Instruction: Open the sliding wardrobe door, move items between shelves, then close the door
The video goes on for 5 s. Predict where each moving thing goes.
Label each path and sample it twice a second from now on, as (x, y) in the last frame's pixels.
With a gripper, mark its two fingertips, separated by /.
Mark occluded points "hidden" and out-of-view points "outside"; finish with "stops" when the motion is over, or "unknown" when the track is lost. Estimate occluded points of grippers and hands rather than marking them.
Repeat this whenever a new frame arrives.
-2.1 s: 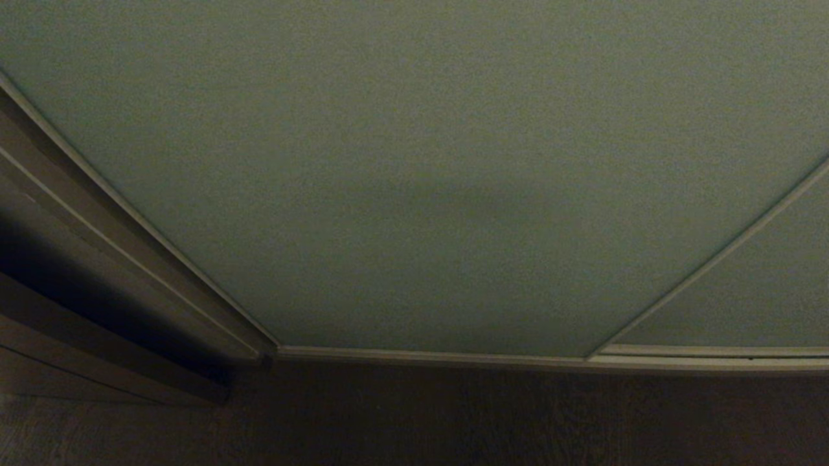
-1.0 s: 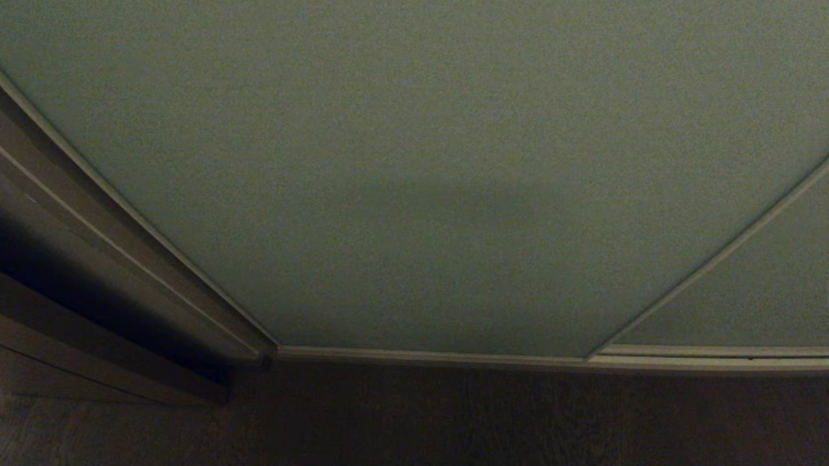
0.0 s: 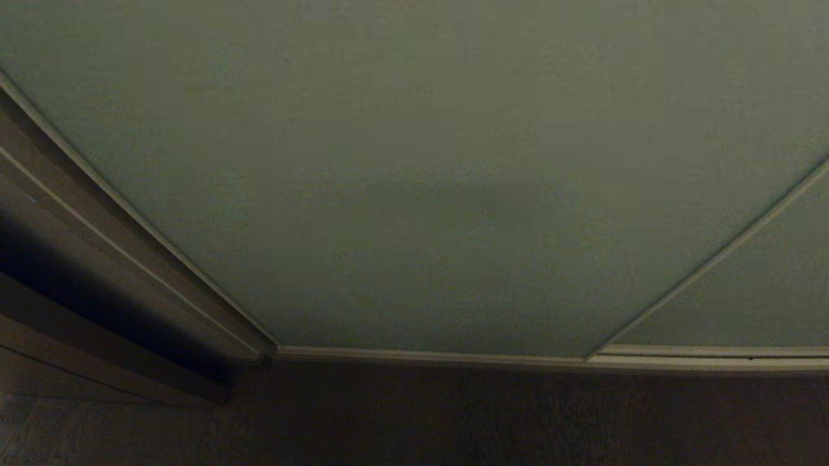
pale green sliding wardrobe door: (427, 155) (427, 155) (427, 155) (427, 155) (427, 155) (427, 155) (427, 155) (436, 156) (444, 156) (461, 157) (484, 159)

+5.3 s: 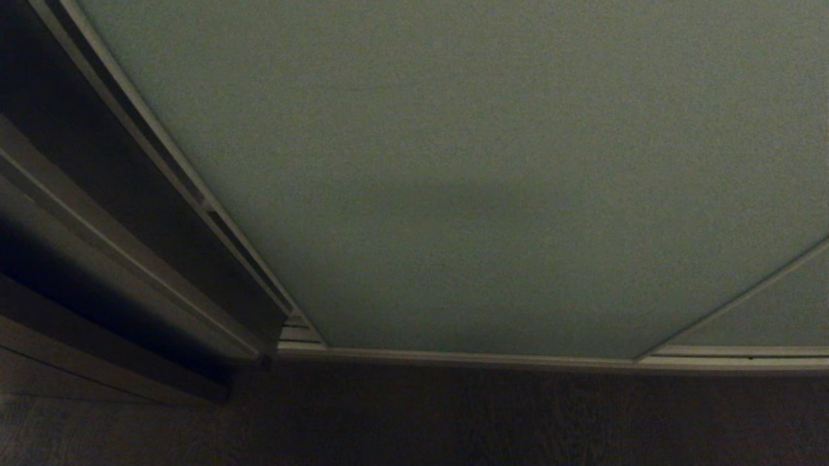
pale green sliding wardrobe door: (496, 159) (505, 161) (513, 162) (538, 165) (571, 170) (605, 175) (642, 182) (682, 194) (713, 215) (738, 241) (749, 269)
robot's left gripper: outside outside outside outside outside (383, 5)/(384, 5) outside outside (254, 55)/(255, 55) (50, 279)/(52, 279) outside

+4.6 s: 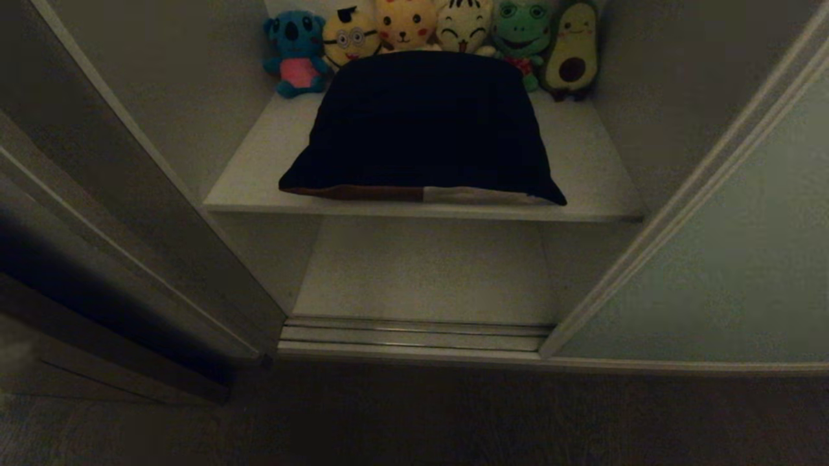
pale green sliding wardrobe door: (744, 246) (750, 274) (753, 287) (755, 294) (756, 298) (756, 298) (756, 298) (756, 299) (759, 331) (760, 347) (760, 347)
dark navy cushion: (424, 132) (424, 132) (424, 132) (424, 132) (424, 132) (424, 132) (424, 133) (424, 134) (426, 151) (426, 159) (426, 159)
robot's left gripper: (32, 342)/(33, 342) outside outside outside outside stops

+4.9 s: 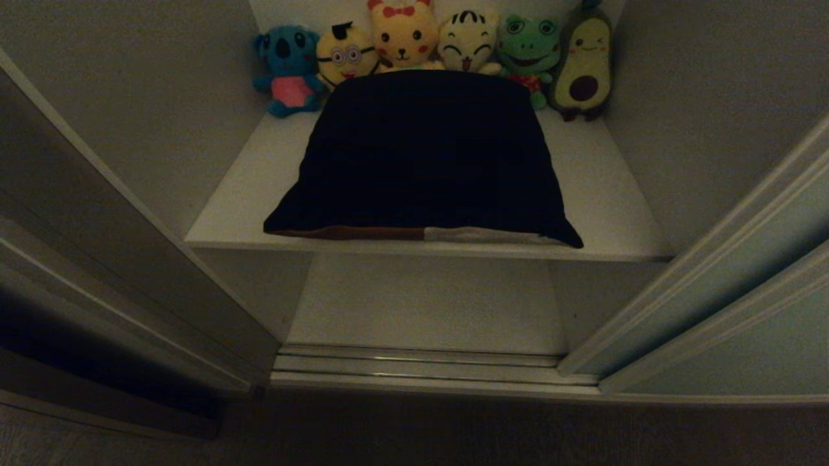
robot's left gripper: outside outside outside outside outside (12, 364)/(13, 364) (140, 237)/(142, 237) (238, 212)/(239, 212) (273, 199)/(274, 199) (275, 186)/(292, 182) (271, 205)/(314, 196)
robot's right gripper: outside outside outside outside outside outside outside (761, 284)/(761, 283) (632, 246)/(633, 246) (599, 246)/(616, 247) (582, 243)/(613, 248)

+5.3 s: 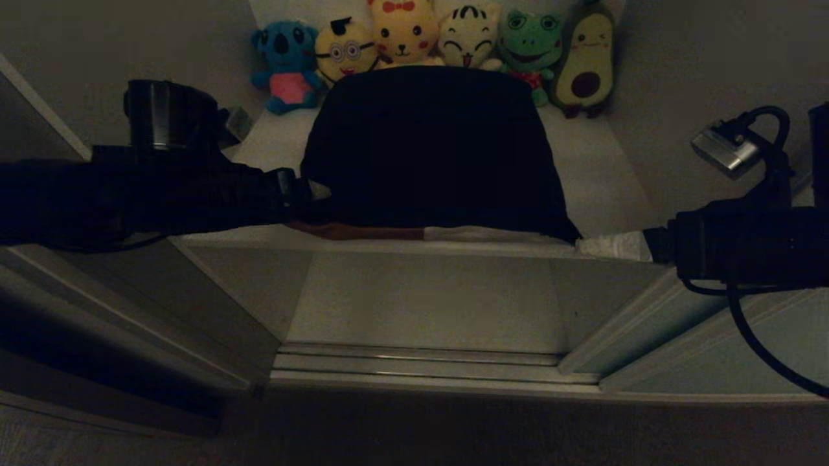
robot's left gripper: (283, 205)/(328, 194) (301, 193)/(335, 164) (302, 201)/(334, 167) (308, 205)/(342, 173) (307, 209)/(343, 179) (298, 217)/(336, 187) (298, 209)/(336, 178) (297, 207)/(336, 176) (299, 198)/(337, 167) (307, 207)/(345, 177) (314, 203)/(351, 174)
robot's right gripper: (582, 245)/(612, 252) (572, 247)/(603, 254) (573, 227)/(602, 242) (591, 225)/(619, 242) (568, 229)/(613, 244) (546, 220)/(601, 238) (549, 221)/(610, 239) (539, 219)/(596, 241) (536, 196)/(590, 218) (536, 189)/(587, 212) (543, 188)/(592, 211)

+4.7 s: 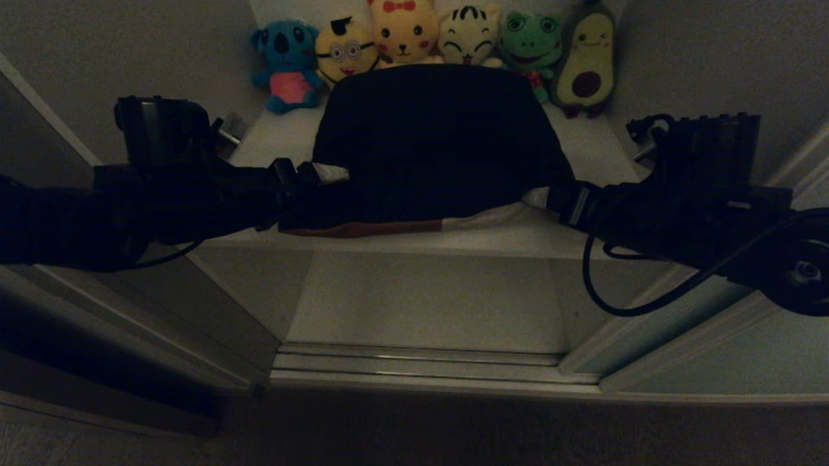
dark navy cushion: (437, 151) (438, 151) (438, 152) (438, 153) (439, 155) (443, 164) (447, 179) (453, 201) (475, 213) (494, 222) (498, 219)
robot's left gripper: (308, 207)/(346, 178) (318, 205)/(356, 176) (319, 205)/(357, 177) (327, 197)/(350, 180) (342, 190)/(345, 189) (352, 187)/(355, 185) (333, 183)/(336, 182) (315, 187)/(319, 186) (321, 191)/(325, 190) (321, 197)/(325, 196) (320, 189)/(324, 188)
robot's right gripper: (539, 191)/(589, 214) (546, 186)/(594, 210) (548, 182)/(594, 207) (556, 189)/(584, 205) (571, 203)/(574, 204) (575, 207)/(577, 208) (574, 239)/(576, 240) (606, 259)/(608, 260) (649, 262)/(650, 262) (693, 268)/(693, 268) (699, 262)/(699, 262)

